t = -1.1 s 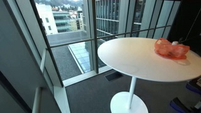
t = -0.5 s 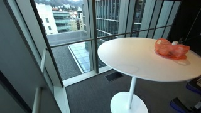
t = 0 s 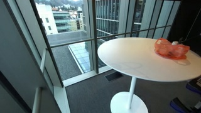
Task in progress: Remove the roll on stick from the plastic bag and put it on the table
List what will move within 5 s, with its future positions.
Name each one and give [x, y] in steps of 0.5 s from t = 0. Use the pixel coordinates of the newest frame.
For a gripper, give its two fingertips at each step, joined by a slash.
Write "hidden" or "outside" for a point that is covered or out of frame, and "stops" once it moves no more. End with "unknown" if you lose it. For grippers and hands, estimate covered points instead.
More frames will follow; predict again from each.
black robot gripper: outside outside outside outside outside [180, 12]/[197, 14] [176, 23]/[192, 25] [174, 32]/[189, 35] [172, 40]/[186, 42] [171, 41]/[182, 43] [171, 43]/[179, 44]

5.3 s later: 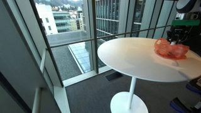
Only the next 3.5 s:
white roll-on stick: [171, 49] [171, 42] [170, 35] [166, 38] [163, 44] [163, 50] [163, 53] [162, 53]
black robot gripper: [170, 44]/[176, 45] [170, 36]/[176, 37] [169, 28]/[176, 29] [165, 32]/[171, 33] [162, 38]/[168, 38] [162, 45]/[168, 45] [160, 44]/[171, 45] [165, 35]/[180, 37]

